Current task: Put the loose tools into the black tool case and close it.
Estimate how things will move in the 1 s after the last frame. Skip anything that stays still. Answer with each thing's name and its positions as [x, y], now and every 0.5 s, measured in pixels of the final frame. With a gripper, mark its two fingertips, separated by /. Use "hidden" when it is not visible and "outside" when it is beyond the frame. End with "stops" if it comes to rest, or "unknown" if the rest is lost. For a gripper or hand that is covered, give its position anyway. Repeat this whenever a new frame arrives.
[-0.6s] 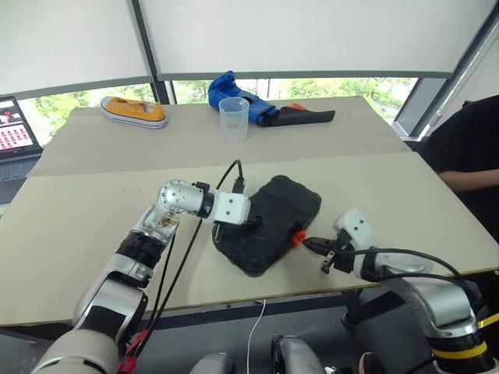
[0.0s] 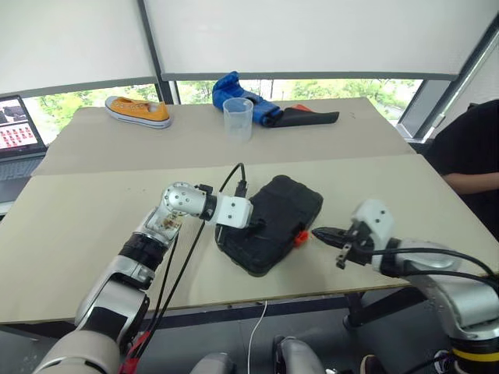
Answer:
left gripper: [264, 222]/[263, 226] [262, 221]/[260, 225] [242, 206]/[237, 221]
right gripper: [313, 230]/[312, 232] [300, 235]/[299, 237] [321, 233]/[314, 243]

